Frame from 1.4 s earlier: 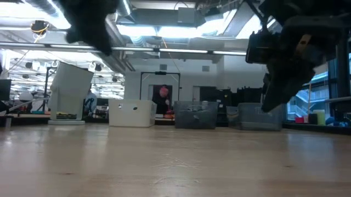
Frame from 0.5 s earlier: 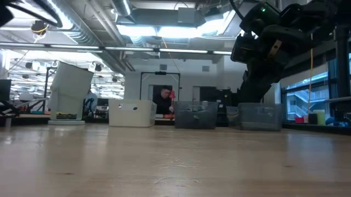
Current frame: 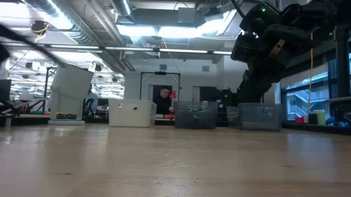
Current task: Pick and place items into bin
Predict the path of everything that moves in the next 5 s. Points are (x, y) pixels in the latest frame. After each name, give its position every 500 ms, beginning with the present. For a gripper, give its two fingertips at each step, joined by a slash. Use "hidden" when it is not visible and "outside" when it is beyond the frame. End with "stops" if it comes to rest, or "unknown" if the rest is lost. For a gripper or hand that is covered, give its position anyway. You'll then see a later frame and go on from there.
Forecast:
flat white cardboard box: hidden hidden hidden (114, 129) (114, 129) (114, 129) (113, 129) (110, 129) (110, 129) (104, 115) (106, 116)
robot's left gripper: outside (75, 134)/(80, 135) (128, 105)/(129, 105) (105, 92)/(105, 92) (104, 102)/(105, 102) (100, 116)/(104, 115) (99, 129)/(102, 128) (99, 122)/(101, 122) (98, 122)/(99, 121) (97, 126)/(99, 126) (94, 129)/(95, 129)
robot's right gripper: (240, 98)/(240, 98) (240, 98)/(239, 98) (234, 96)/(234, 96) (197, 75)/(198, 78) (160, 95)/(162, 97) (153, 111)/(161, 118) (155, 113)/(163, 121) (156, 113)/(163, 121) (156, 113)/(163, 121) (156, 113)/(163, 121) (151, 107)/(158, 116)

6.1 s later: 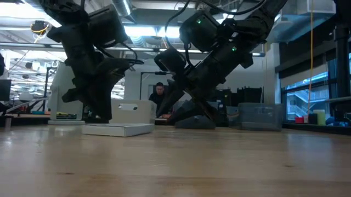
flat white cardboard box: (118, 129) (118, 129) (118, 129) (119, 129) (119, 128) (119, 127) (118, 124) (120, 120) (121, 118) (183, 88) (213, 94)
robot's left gripper: (108, 121)/(109, 121) (109, 121)/(110, 120) (111, 120)/(113, 119) (111, 120)/(113, 119) (110, 126)/(111, 125) (109, 126)/(111, 126) (109, 126)/(111, 126) (114, 124)/(115, 124) (117, 110)/(118, 109) (127, 67)/(127, 66) (128, 71)/(129, 70)
robot's right gripper: (157, 117)/(165, 124) (157, 118)/(164, 125) (157, 118)/(164, 125) (153, 115)/(167, 128) (152, 113)/(169, 130) (143, 101)/(159, 120) (132, 111)/(146, 133) (130, 113)/(141, 128) (136, 117)/(138, 120) (183, 81)/(185, 83) (233, 54)/(234, 55)

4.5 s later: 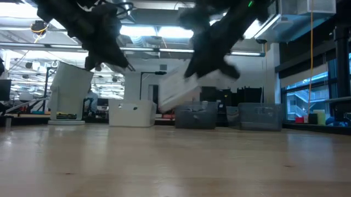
flat white cardboard box: (183, 88) (213, 94) (243, 100) (253, 113) (256, 121) stops
robot's left gripper: (127, 67)/(127, 66) (128, 71)/(129, 70) (128, 74)/(128, 73) (128, 73)/(129, 73) (129, 72)/(130, 71) (127, 72)/(128, 72) (127, 65)/(127, 65) (112, 51)/(111, 50) (87, 32)/(86, 31) (80, 34)/(77, 33) (84, 41)/(82, 40)
robot's right gripper: (183, 81)/(185, 83) (233, 54)/(234, 55) (252, 88)/(253, 88) (251, 100)/(255, 102) (252, 88)/(259, 91) (241, 68)/(241, 68) (225, 69)/(225, 70) (213, 45)/(213, 45) (211, 42)/(211, 42) (212, 44)/(212, 45) (217, 47)/(217, 47)

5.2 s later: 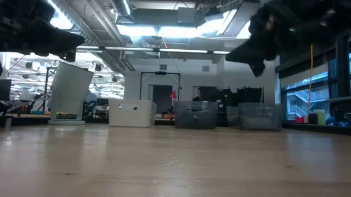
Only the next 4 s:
robot's right gripper: (224, 57)/(224, 57) (257, 55)/(257, 55) (279, 14)/(279, 14) (279, 35)/(279, 35) (279, 49)/(278, 50) stops

